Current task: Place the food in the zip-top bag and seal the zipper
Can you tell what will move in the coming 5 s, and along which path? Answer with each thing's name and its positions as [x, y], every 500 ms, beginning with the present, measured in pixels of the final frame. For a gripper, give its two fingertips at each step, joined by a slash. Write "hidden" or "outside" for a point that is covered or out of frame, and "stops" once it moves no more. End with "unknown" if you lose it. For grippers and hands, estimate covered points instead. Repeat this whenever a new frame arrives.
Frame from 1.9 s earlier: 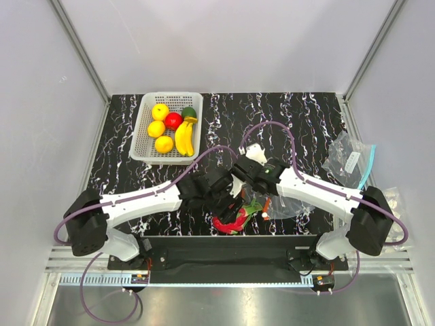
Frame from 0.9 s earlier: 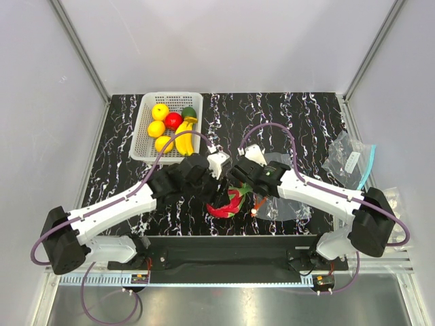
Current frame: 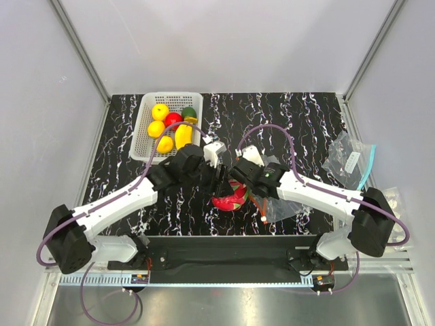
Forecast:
red dragon fruit: [230, 197] [233, 198] [234, 192] [233, 186] [230, 183] [233, 187] [234, 195] [235, 195] [236, 208] stops
clear zip-top bag with orange zipper: [272, 191] [271, 190] [268, 191] [265, 191] [262, 190] [262, 190] [258, 189] [257, 192] stops
robot's left gripper: [222, 186]/[233, 192] [223, 188]/[236, 194] [223, 179]/[236, 180] [223, 179]/[235, 176] [219, 173]/[230, 169] [220, 180]/[232, 177] [221, 186]/[235, 185] [218, 185]/[235, 178] [215, 180]/[232, 171] [196, 196]/[214, 194] [212, 226]/[215, 226]
robot's right gripper: [263, 186]/[263, 186] [262, 187]/[262, 187] [254, 189]/[254, 189] [254, 192]/[254, 192] [253, 192]/[253, 192] [253, 190]/[253, 190] [250, 188]/[250, 188] [249, 193]/[249, 193] [247, 196]/[247, 196] stops

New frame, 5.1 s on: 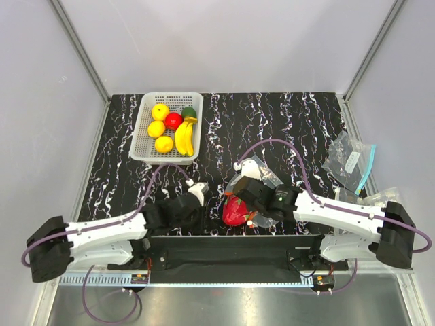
red dragon fruit: [237, 209] [240, 209] [243, 210] [245, 211] [246, 210] [245, 209] [245, 208] [245, 208] [245, 208] [249, 217] [251, 215]
clear zip-top bag with orange zipper: [255, 192] [256, 191] [260, 192] [264, 192] [266, 194] [264, 195] [265, 196] [266, 199] [270, 205] [267, 204] [267, 202]
robot's left gripper: [212, 227]/[215, 227] [226, 222]/[227, 222] [237, 218]/[240, 218] [225, 214]/[236, 214] [221, 208]/[234, 209] [220, 201]/[230, 201] [225, 198]/[235, 198] [234, 194]/[236, 194] [240, 192]/[240, 192] [232, 190]/[232, 190] [231, 190]/[231, 190]
robot's right gripper: [250, 197]/[250, 197] [249, 199]/[249, 199] [248, 200]/[248, 199] [249, 201]/[249, 201] [249, 201]/[250, 201] [249, 201]/[249, 201] [249, 201]/[249, 201] [247, 202]/[247, 202] [247, 204]/[254, 200] [242, 207]/[255, 201] [220, 245]/[226, 238]

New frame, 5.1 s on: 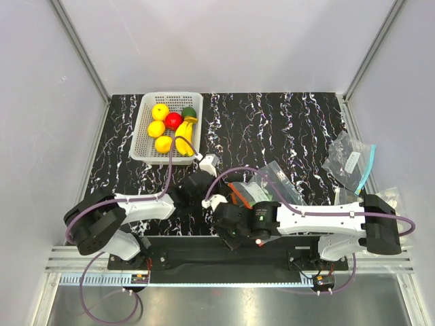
red dragon fruit: [251, 214] [253, 208] [256, 202] [258, 196] [255, 193] [254, 192] [255, 191] [256, 188] [257, 186] [258, 184] [258, 180]
clear zip-top bag with orange zipper: [267, 202] [270, 197] [268, 188] [265, 181] [263, 179] [260, 179] [255, 179] [252, 179] stops
robot's left gripper: [232, 190]/[232, 190] [233, 191]/[233, 191] [233, 195]/[233, 195] [232, 198]/[232, 198] [235, 194]/[235, 194] [233, 194]/[233, 194] [237, 199]/[237, 199] [238, 199]/[238, 199] [237, 201]/[237, 201] [242, 197]/[242, 197] [236, 199]/[236, 199]
robot's right gripper: [224, 243]/[228, 239] [236, 230]/[239, 228] [251, 215]/[255, 213] [262, 200]/[268, 199] [250, 209]/[271, 206] [254, 210]/[277, 215] [253, 202]/[272, 213] [258, 194]/[274, 207] [266, 189]/[271, 195] [260, 192]/[267, 199] [261, 190]/[265, 194]

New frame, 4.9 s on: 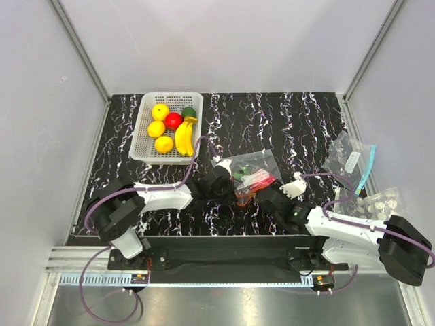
red dragon fruit: [258, 181] [258, 179] [255, 179] [248, 179] [245, 178] [242, 179] [241, 179] [241, 179] [241, 178] [233, 178] [264, 168]
clear zip-top bag with orange zipper: [253, 176] [253, 175] [252, 171] [246, 169] [243, 169] [241, 170] [239, 170] [240, 170] [240, 173] [236, 167] [255, 154]
robot's left gripper: [237, 200]/[237, 200] [236, 198]/[236, 198] [234, 179]/[234, 179] [225, 166]/[225, 166] [225, 165]/[225, 165] [209, 174]/[222, 174] [210, 195]/[224, 195] [227, 188]/[234, 186] [228, 189]/[228, 189] [226, 158]/[226, 158] [247, 151]/[247, 151]
robot's right gripper: [259, 191]/[265, 196] [260, 185]/[267, 191] [266, 180]/[277, 184] [255, 184]/[266, 182] [253, 177]/[256, 177] [249, 170]/[249, 170] [243, 170]/[243, 170] [242, 171]/[242, 171] [245, 170]/[245, 170] [260, 163]/[260, 163] [275, 141]/[275, 141]

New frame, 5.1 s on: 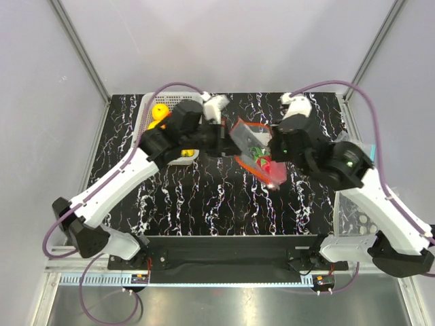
red dragon fruit: [269, 166] [208, 177] [217, 180] [222, 182] [223, 182] [226, 179] [248, 174] stops
clear zip-top bag with orange zipper: [258, 153] [224, 162] [226, 168] [226, 171] [224, 170] [225, 165] [245, 164] [246, 159] [248, 159] stops
robot's left gripper: [240, 151]/[240, 151] [238, 159]/[238, 159] [236, 161]/[236, 161] [237, 168]/[237, 168] [226, 173]/[226, 173] [220, 165]/[220, 165] [219, 153]/[219, 153] [183, 134]/[203, 133] [161, 122]/[182, 118] [166, 131]/[184, 130] [182, 134]/[186, 134]
robot's right gripper: [269, 144]/[269, 144] [275, 148]/[275, 148] [271, 158]/[271, 158] [252, 160]/[268, 156] [235, 156]/[248, 152] [243, 155]/[243, 155] [270, 151]/[270, 151] [269, 149]/[269, 149] stops

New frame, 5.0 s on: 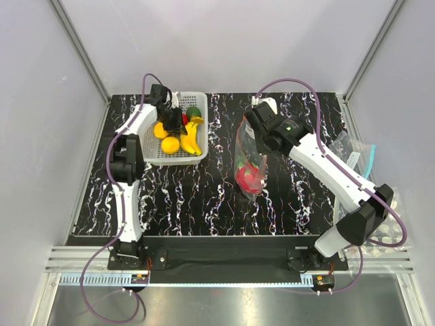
yellow banana bunch: [191, 137] [192, 138] [201, 131] [210, 125] [226, 127] [239, 124] [247, 141] [252, 160] [252, 167] stops
robot's left gripper: [184, 134]/[186, 134] [185, 134]/[187, 134] [181, 121]/[184, 121] [197, 114]/[200, 115] [215, 117]/[217, 119] [227, 115]/[229, 119] [241, 131]/[243, 134] [245, 142]/[248, 153] [235, 123]/[242, 142] [239, 112]/[251, 127] [249, 144]/[263, 152]

